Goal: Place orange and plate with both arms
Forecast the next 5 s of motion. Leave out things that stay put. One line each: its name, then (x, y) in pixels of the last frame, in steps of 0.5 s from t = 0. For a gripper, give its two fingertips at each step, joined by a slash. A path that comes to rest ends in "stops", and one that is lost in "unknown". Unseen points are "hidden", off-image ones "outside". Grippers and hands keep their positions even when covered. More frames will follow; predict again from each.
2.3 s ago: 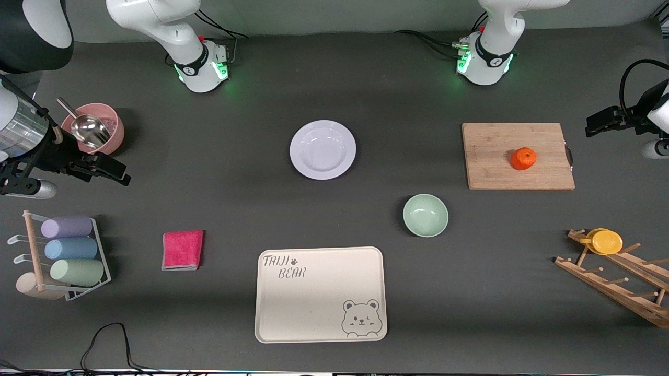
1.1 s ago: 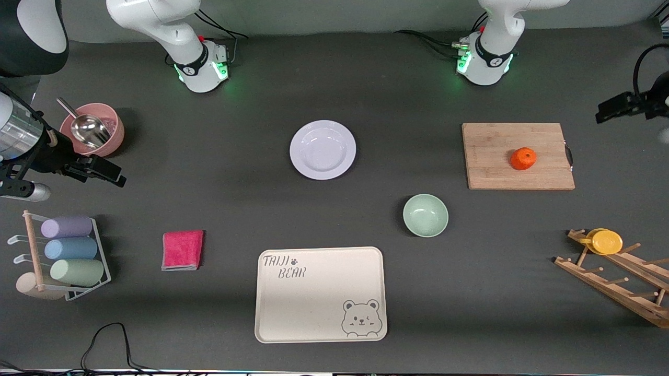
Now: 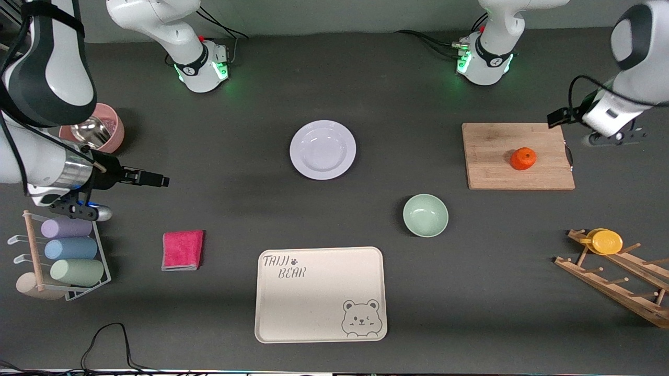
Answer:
orange: (524, 159) (524, 159) (524, 159) (524, 159) (524, 159) (530, 155) (528, 148) (475, 149) (421, 149) (369, 152) (334, 160)
robot's left gripper: (551, 126)/(585, 123) (527, 150)/(557, 147) (517, 154)/(544, 150) (513, 157)/(539, 153) (514, 158)/(533, 155) (514, 156)/(533, 153) (547, 142)/(571, 139) (558, 126)/(587, 124) (459, 136)/(486, 131) (352, 150)/(373, 142) (324, 158)/(342, 150)
robot's right gripper: (140, 177)/(169, 181) (188, 175)/(206, 175) (223, 178)/(239, 174) (250, 174)/(261, 167) (268, 170)/(279, 163) (281, 166)/(290, 159) stops

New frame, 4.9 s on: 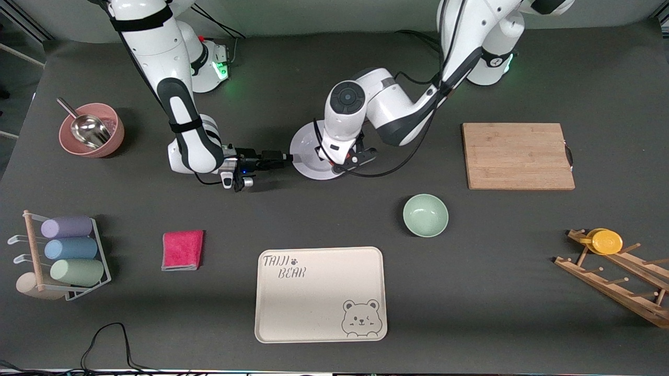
pale lavender plate: (322, 149) (322, 149) (322, 149) (322, 149) (322, 149) (322, 149) (322, 149) (322, 150) (324, 151) (328, 155) (334, 163)
robot's left gripper: (328, 158)/(346, 149) (315, 153)/(332, 146) (314, 154)/(332, 146) (316, 162)/(340, 150) (379, 184)/(410, 173) (501, 184)/(540, 179) (576, 167)/(618, 161) (581, 156)/(623, 150) stops
robot's right gripper: (284, 164)/(293, 158) (284, 164)/(293, 158) (284, 164)/(293, 158) (284, 164)/(293, 158) (285, 164)/(293, 157) (286, 162)/(295, 156) (292, 161)/(300, 156) (301, 159)/(306, 155) (303, 158)/(304, 157) (306, 161)/(307, 160) (310, 169)/(311, 168)

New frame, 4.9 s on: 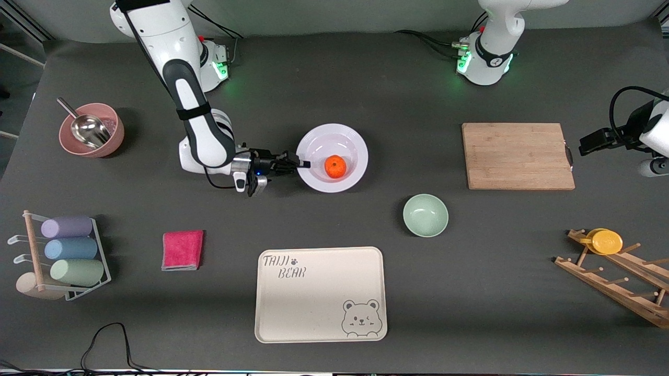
orange: (334, 167) (343, 192) (329, 227) (314, 265) (307, 287) (310, 296) (316, 301) (320, 300) stops
pale lavender plate: (332, 158) (340, 182) (326, 217) (312, 254) (306, 276) (309, 285) (315, 291) (317, 289) stops
robot's right gripper: (310, 165)/(310, 164) (316, 190)/(317, 189) (300, 223)/(301, 222) (286, 256)/(287, 255) (277, 278)/(278, 278) (283, 293)/(284, 293) (289, 292)/(290, 292) (293, 290)/(294, 290) (292, 294)/(299, 291) (271, 297)/(290, 286) (201, 281)/(227, 264)

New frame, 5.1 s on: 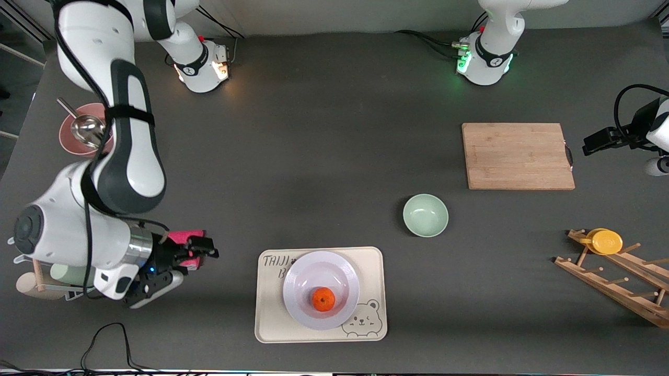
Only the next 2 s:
robot's right gripper: (189, 271)/(217, 255) (129, 212)/(163, 203) (106, 177)/(141, 176) (121, 162)/(156, 160) (108, 155)/(142, 155)

